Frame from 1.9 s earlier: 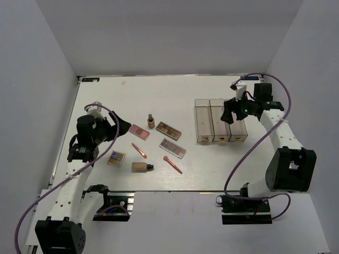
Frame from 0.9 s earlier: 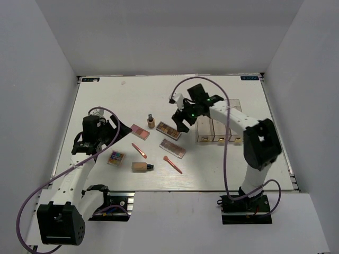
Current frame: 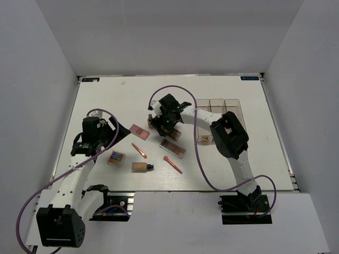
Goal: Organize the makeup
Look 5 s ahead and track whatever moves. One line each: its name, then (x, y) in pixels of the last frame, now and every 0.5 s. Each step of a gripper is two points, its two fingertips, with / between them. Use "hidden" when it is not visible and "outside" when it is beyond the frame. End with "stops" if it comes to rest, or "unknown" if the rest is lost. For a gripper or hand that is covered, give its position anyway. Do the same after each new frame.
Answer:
brown eyeshadow palette: (169, 131) (172, 133) (176, 122) (197, 107) (203, 110) (204, 113) (202, 120) stops
pink blush palette: (139, 132) (139, 132) (139, 132) (139, 132) (139, 132) (139, 132) (139, 132) (139, 132) (139, 132) (138, 131) (144, 120)
robot's left gripper: (118, 140)/(129, 132) (121, 140)/(130, 132) (124, 141)/(133, 132) (125, 139)/(134, 130) (125, 139)/(134, 130) (126, 137)/(135, 127) (131, 132)/(141, 123) (130, 128)/(142, 120) (132, 136)/(143, 129) (134, 136)/(141, 131) (132, 115)/(139, 110)
robot's right gripper: (161, 134)/(169, 124) (166, 133)/(171, 127) (169, 119)/(174, 113) (193, 104)/(202, 100) (199, 109)/(208, 106) (199, 110)/(209, 109) (198, 111)/(209, 110) (196, 110)/(207, 107) (199, 107)/(210, 105) (202, 106)/(213, 103) (202, 110)/(207, 108)

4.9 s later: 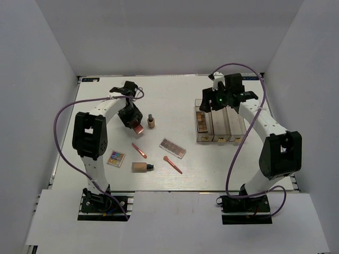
pink blush palette: (135, 125) (175, 104) (199, 109) (203, 118) (205, 122) stops
long clear-cased nude eyeshadow palette: (173, 148) (173, 148) (173, 148) (173, 148) (173, 148) (173, 148) (173, 148) (173, 148) (174, 145) (186, 125) (199, 112)
robot's left gripper: (131, 127)/(139, 123) (166, 91)/(174, 88) (195, 108)/(203, 107) (200, 118)/(207, 116) (199, 117)/(210, 113) (177, 97)/(186, 94) (127, 138)/(141, 127) (116, 153)/(129, 140) (117, 165)/(129, 151) (119, 169)/(131, 155) (121, 169)/(132, 155)
robot's right gripper: (200, 108)/(210, 105) (207, 109)/(207, 109) (221, 105)/(221, 105) (223, 108)/(223, 108) (218, 111)/(221, 110) (197, 136)/(200, 128) (174, 156)/(179, 145) (168, 152)/(176, 141) (170, 150)/(175, 142) (177, 122)/(183, 115) (197, 109)/(206, 107)

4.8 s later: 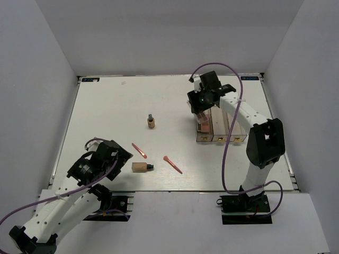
long clear-cased nude eyeshadow palette: (198, 111) (201, 112) (204, 113) (202, 117) stops
square multicolor eyeshadow palette: hidden hidden hidden hidden hidden (116, 158) (116, 158) (117, 158) (125, 148) (149, 118) (188, 106)
robot's left gripper: (120, 169)/(131, 155) (122, 168)/(133, 154) (123, 168)/(134, 154) (124, 168)/(136, 154) (119, 170)/(133, 158) (112, 164)/(125, 153) (112, 164)/(124, 152) (112, 165)/(123, 153) (114, 162)/(124, 152) (142, 123)/(153, 116) (191, 104)/(202, 100)
robot's right gripper: (192, 112)/(201, 108) (199, 112)/(209, 110) (200, 112)/(209, 111) (197, 116)/(210, 114) (195, 112)/(202, 110) (190, 117)/(200, 111) (190, 116)/(200, 110) (191, 116)/(201, 110) (192, 115)/(201, 110) (205, 108)/(205, 108) (225, 102)/(225, 102)

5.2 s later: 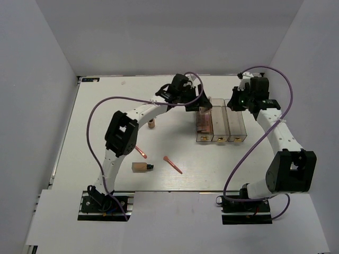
square multicolor eyeshadow palette: (204, 106) (203, 111) (203, 114) (203, 115) (203, 118) stops
large pink makeup brush: (173, 165) (173, 165) (173, 165) (173, 165) (173, 165) (173, 165) (173, 165) (173, 165) (173, 164) (177, 160) (187, 134)
robot's left gripper: (201, 109)/(211, 106) (201, 116)/(211, 113) (198, 117)/(209, 115) (197, 117)/(210, 115) (198, 112)/(212, 109) (172, 104)/(187, 101) (135, 142)/(150, 134) (127, 152)/(141, 141) (123, 157)/(136, 146) (125, 159)/(138, 147) (126, 154)/(138, 146)
robot's right gripper: (229, 105)/(229, 105) (230, 105)/(230, 105) (229, 107)/(229, 107) (231, 106)/(231, 106) (228, 107)/(229, 107) (199, 135)/(202, 128) (176, 161)/(178, 156) (171, 166)/(174, 160) (170, 166)/(173, 160) (173, 161)/(174, 160) (185, 134)/(185, 134)

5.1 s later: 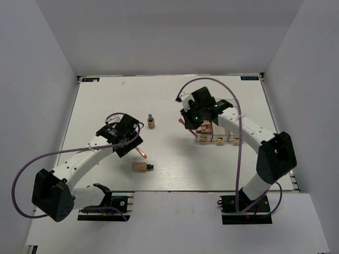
large pink makeup brush: (188, 128) (213, 109) (215, 116) (213, 121) stops
small rose-gold makeup brush: (139, 150) (139, 150) (139, 150) (139, 150) (141, 151) (146, 148) (159, 125) (199, 118) (218, 117) (221, 124) (219, 126)
robot's left gripper: (126, 152)/(138, 143) (124, 146)/(135, 139) (129, 145)/(138, 139) (134, 146)/(141, 141) (137, 149)/(144, 145) (142, 148)/(144, 147) (155, 122)/(156, 122) (208, 102)/(209, 102) (222, 112)/(223, 112) (214, 116)/(220, 115) (217, 105)/(217, 105)
robot's right gripper: (186, 127)/(187, 126) (215, 102)/(216, 102) (214, 111)/(220, 110) (216, 115)/(225, 114) (218, 113)/(228, 113) (220, 114)/(229, 114) (221, 115)/(230, 114) (238, 105)/(238, 105) (242, 109)/(242, 109) (241, 109)/(241, 109) (222, 113)/(229, 109)

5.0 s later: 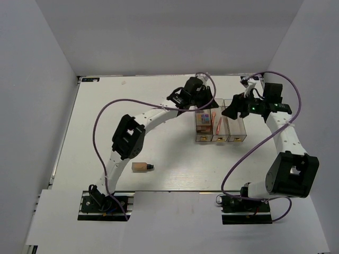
small round foundation bottle: hidden (151, 121) (151, 121) (151, 121) (155, 120) (184, 109) (214, 99) (229, 106) (233, 111) (231, 113) hidden
robot's left gripper: (217, 105)/(217, 105) (143, 119)/(158, 115) (121, 152)/(134, 143) (120, 155)/(134, 146) (119, 156)/(133, 146) (129, 152)/(143, 144) (138, 154)/(154, 152) (141, 156)/(157, 154) (139, 159)/(155, 156) (139, 161)/(155, 158) (142, 164)/(158, 157)
robot's right gripper: (222, 113)/(229, 109) (191, 124)/(195, 113) (158, 126)/(163, 115) (152, 130)/(157, 118) (149, 128)/(152, 119) (152, 127)/(154, 121) (204, 94)/(210, 90) (228, 109)/(235, 107) (231, 113)/(237, 111) (229, 113)/(238, 110) (227, 101)/(235, 96)

